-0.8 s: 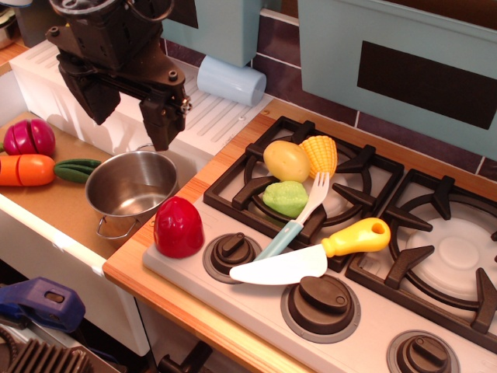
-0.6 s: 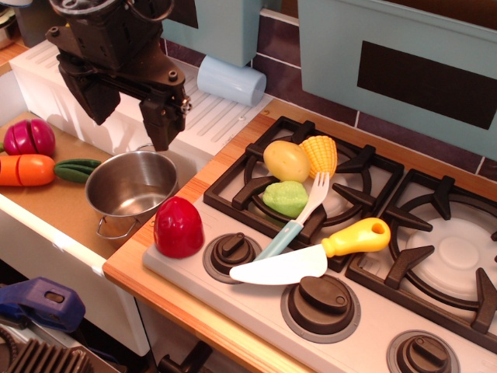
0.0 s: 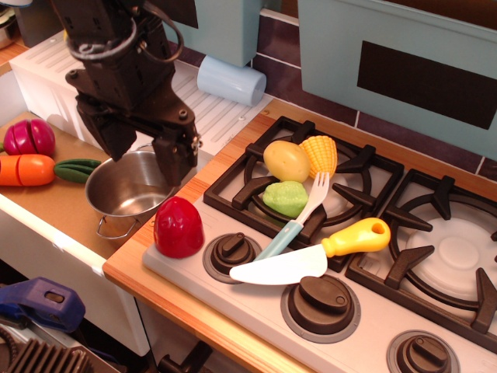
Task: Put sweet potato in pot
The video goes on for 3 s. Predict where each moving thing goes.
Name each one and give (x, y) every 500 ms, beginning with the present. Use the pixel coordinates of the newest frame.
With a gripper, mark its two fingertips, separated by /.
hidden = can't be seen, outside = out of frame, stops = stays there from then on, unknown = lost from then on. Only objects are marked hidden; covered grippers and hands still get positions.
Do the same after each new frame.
red toy sweet potato: (179, 228) (179, 228) (181, 228) (187, 229) (170, 204) (131, 157) (127, 152)
black robot gripper: (116, 160)/(175, 186) (131, 196)/(188, 222) (149, 219)/(200, 243) (167, 220)/(209, 240) (149, 196)/(191, 216) (111, 148)/(150, 171) (108, 142)/(144, 163)

